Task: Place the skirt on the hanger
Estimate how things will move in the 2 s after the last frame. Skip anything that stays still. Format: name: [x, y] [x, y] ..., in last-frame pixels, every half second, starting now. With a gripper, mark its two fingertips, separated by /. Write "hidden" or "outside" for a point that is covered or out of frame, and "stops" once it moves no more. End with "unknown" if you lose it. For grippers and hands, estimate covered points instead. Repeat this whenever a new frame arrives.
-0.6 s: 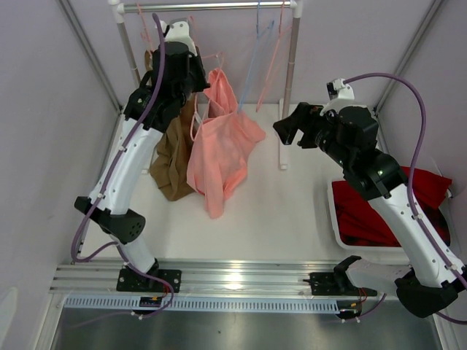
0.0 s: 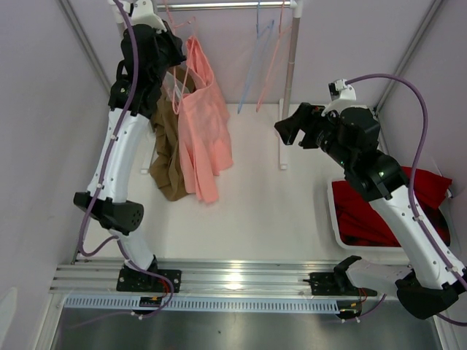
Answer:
robot's left gripper: [179, 40]/[179, 40] [181, 42]/[181, 42] [179, 59]/[188, 56] [174, 52]/[188, 50] [194, 151]/[207, 154]
robot's right gripper: [278, 123]/[300, 123] [275, 126]/[298, 126] [280, 130]/[303, 130] [290, 138]/[317, 141] [296, 151]/[322, 156]

